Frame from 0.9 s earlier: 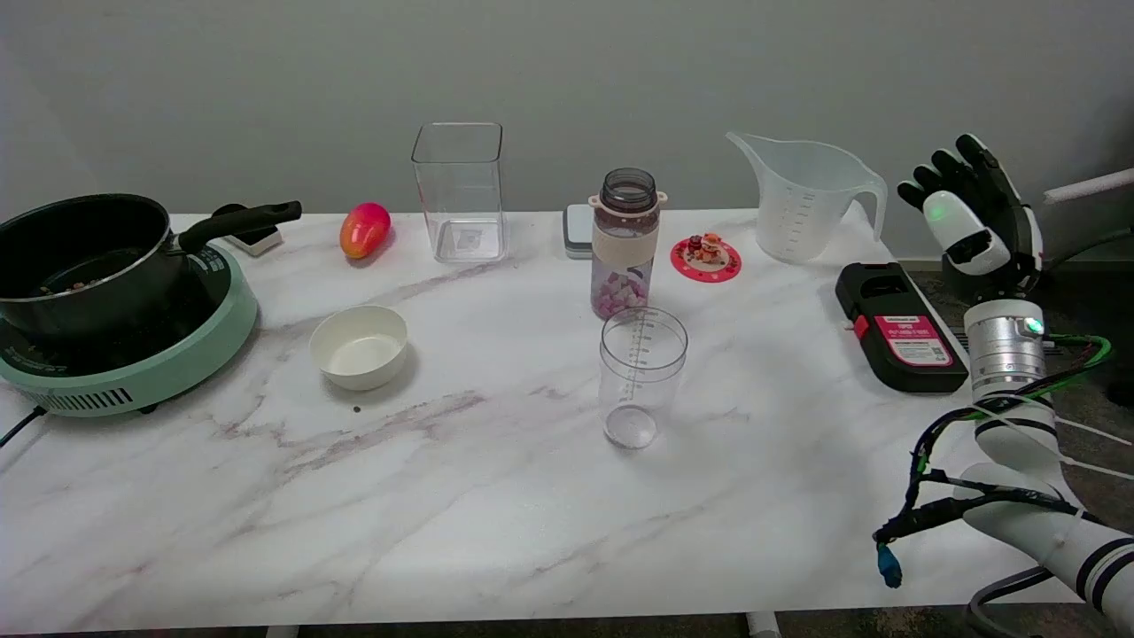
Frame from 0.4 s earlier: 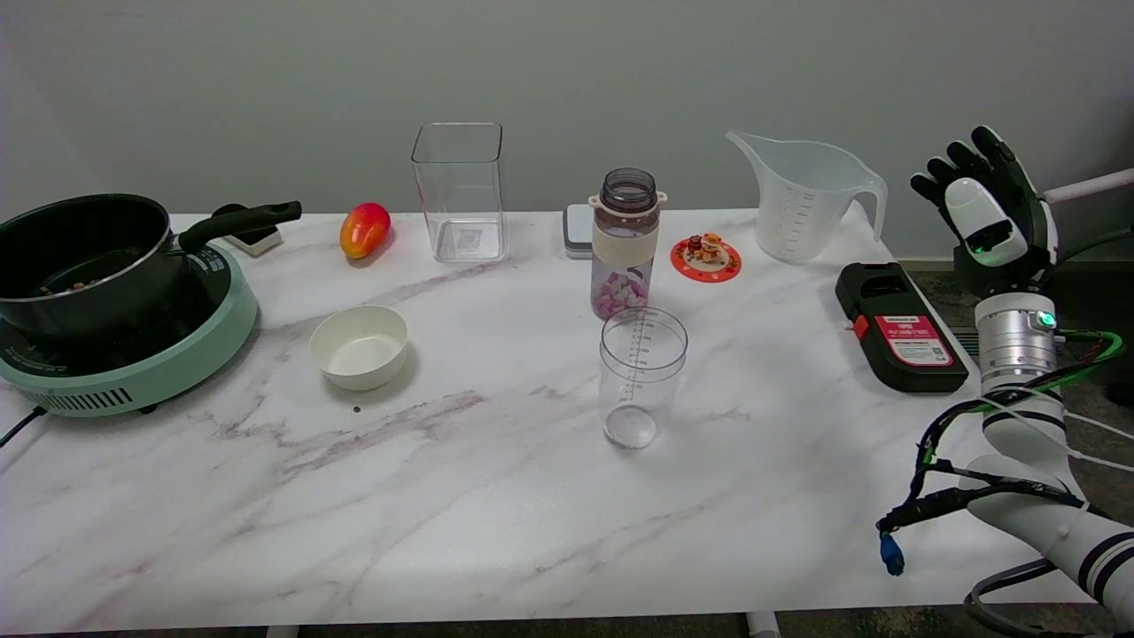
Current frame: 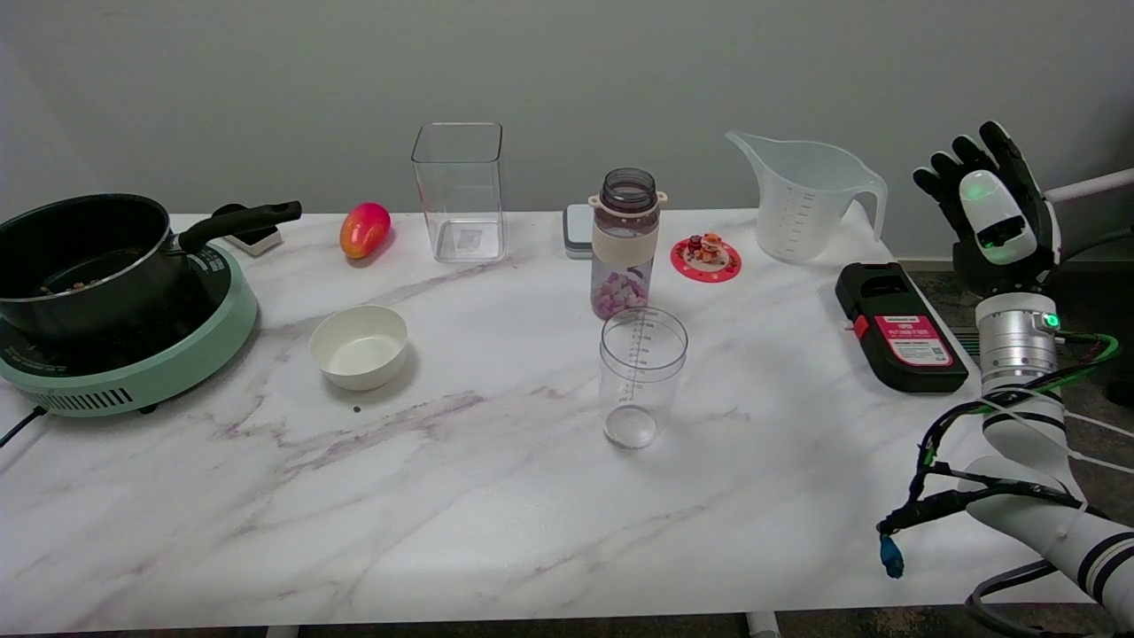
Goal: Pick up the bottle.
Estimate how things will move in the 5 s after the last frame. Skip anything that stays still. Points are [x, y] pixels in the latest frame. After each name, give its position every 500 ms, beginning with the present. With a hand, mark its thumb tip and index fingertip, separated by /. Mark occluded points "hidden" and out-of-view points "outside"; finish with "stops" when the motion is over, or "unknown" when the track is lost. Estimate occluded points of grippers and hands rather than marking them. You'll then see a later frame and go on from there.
five-fingered robot hand: [975, 179]/[990, 128] [1001, 193]/[1006, 129] [971, 229]/[978, 121] [898, 234]/[893, 99] [826, 240]/[809, 77] [793, 245]/[775, 92] [768, 252]/[753, 118] [739, 262]/[724, 148] [711, 270]/[697, 172] [687, 270]/[672, 174] [662, 271]/[649, 178]

